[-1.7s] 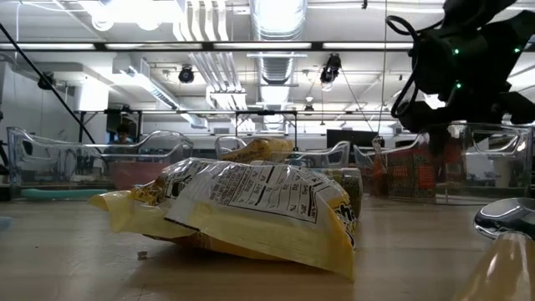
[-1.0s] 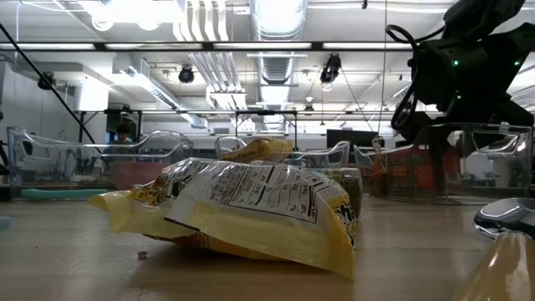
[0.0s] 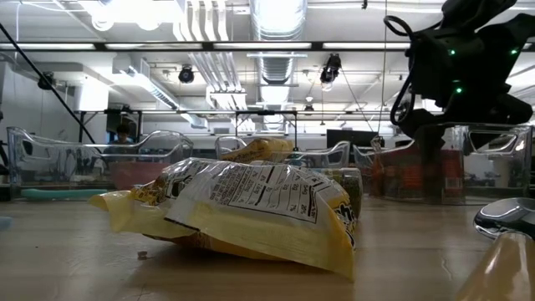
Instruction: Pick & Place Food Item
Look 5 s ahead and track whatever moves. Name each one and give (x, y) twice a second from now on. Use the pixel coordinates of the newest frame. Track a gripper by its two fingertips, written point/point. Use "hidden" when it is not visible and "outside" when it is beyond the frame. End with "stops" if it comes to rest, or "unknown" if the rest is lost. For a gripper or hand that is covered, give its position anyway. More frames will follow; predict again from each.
robot's left gripper: outside outside outside outside outside (191, 19)/outside (181, 30)/outside (173, 44)/outside (182, 22)/outside (173, 5)/outside (165, 12)/outside
robot's right gripper: (425, 162)/(464, 153) (426, 155)/(465, 148) (425, 143)/(444, 140) (416, 108)/(419, 108) (406, 59)/(406, 60) (409, 38)/(409, 39) (418, 51)/(417, 52) (331, 11)/(331, 15) (279, 16)/(296, 43) (252, 70)/(273, 94) (277, 95)/(294, 115)

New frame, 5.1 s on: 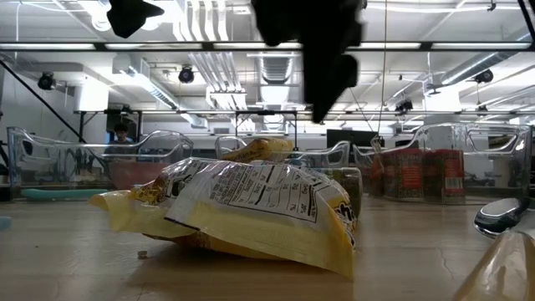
spoon with tan handle: (507, 247) (507, 247) (507, 247) (505, 253) (489, 243) (435, 79) (372, 36) (323, 40) (306, 28) (298, 23) (296, 23)
robot's left gripper: (164, 13)/outside (162, 15)/outside (160, 14)/outside (159, 16)/outside (159, 16)/outside (161, 17)/outside (195, 28)/outside (224, 32)/outside (234, 46)/outside (239, 43)/outside (243, 23)/(247, 8)
robot's right gripper: (307, 98)/(315, 118) (479, 9)/(402, 56) outside/(435, 172) outside/(452, 253) outside/(530, 275) (466, 98)/(458, 101) (350, 38)/(351, 41) (305, 43)/(307, 45) (294, 32)/(296, 34) (283, 26)/(285, 28) (282, 25)/(284, 27)

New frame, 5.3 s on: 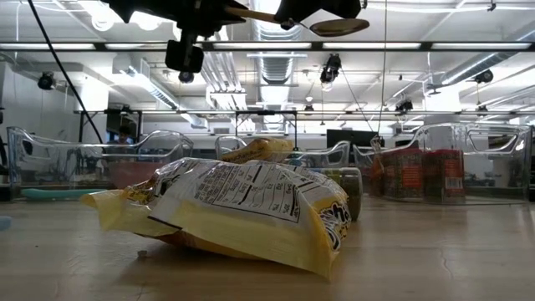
spoon with tan handle: (294, 22) (293, 22) (276, 26) (202, 49) (162, 89) (123, 107) (125, 136) (128, 155) (127, 159) (126, 164) (124, 167)
robot's left gripper: (243, 16)/(244, 11) (243, 15)/(244, 10) (242, 16)/(242, 11) (189, 45)/(190, 42) (142, 69)/(143, 67) (101, 76)/(103, 74) (103, 108)/(105, 107) (107, 129)/(109, 128) (103, 143)/(105, 142) (94, 148)/(98, 145) (87, 151)/(92, 148)
robot's right gripper: (281, 25)/(283, 27) (280, 23)/(282, 27) (269, 6)/(282, 24) outside outside outside stops

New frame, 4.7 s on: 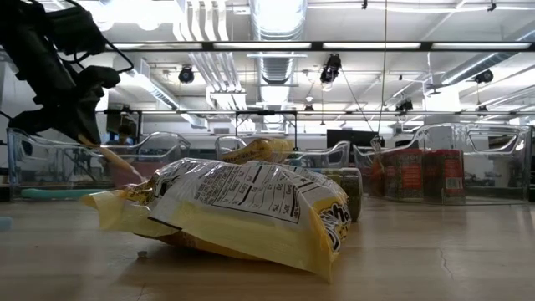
spoon with tan handle: (125, 166) (123, 167) (122, 169) (121, 172) (124, 174) (128, 176) (131, 179) (127, 184) (127, 189) hidden hidden
robot's left gripper: (92, 148)/(97, 145) (87, 151)/(91, 149) (81, 162)/(83, 161) (81, 162)/(83, 162) (82, 168)/(83, 168) (89, 171)/(91, 170) (89, 179)/(91, 179) (86, 185)/(88, 185) (82, 184)/(91, 186) (101, 162)/(114, 159) (109, 103)/(120, 91)

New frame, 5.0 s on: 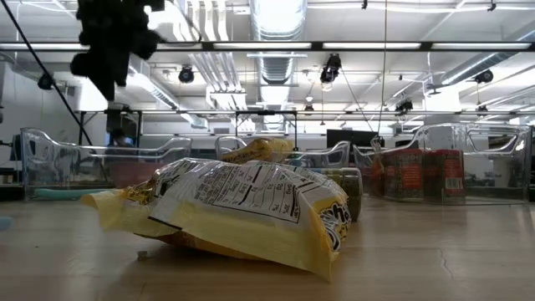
spoon with blue-grey handle: (3, 223) (3, 223) (3, 223) (3, 223) (3, 223) (3, 223) (4, 224) (4, 225) (13, 212) (25, 125) (89, 81)
robot's left gripper: (109, 103)/(120, 91) (87, 47)/(82, 6) (40, 77)/(60, 29) (2, 154)/(41, 131) outside outside outside outside outside outside (117, 87)/(120, 85)
robot's right gripper: outside outside outside outside/(353, 11) outside/(355, 7) outside stops

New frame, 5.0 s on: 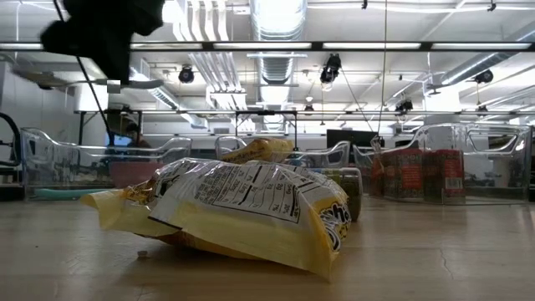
spoon with blue-grey handle: (89, 81) (131, 95) (129, 106) (125, 130) (130, 156) (128, 167) (126, 177) (123, 182) (114, 185) stops
robot's left gripper: (117, 87)/(120, 85) (148, 95)/(150, 94) (137, 106)/(138, 106) (127, 130)/(128, 130) (127, 155)/(127, 155) (129, 173)/(129, 173) (122, 181)/(123, 181) (115, 182)/(116, 182) (109, 185)/(110, 185) stops

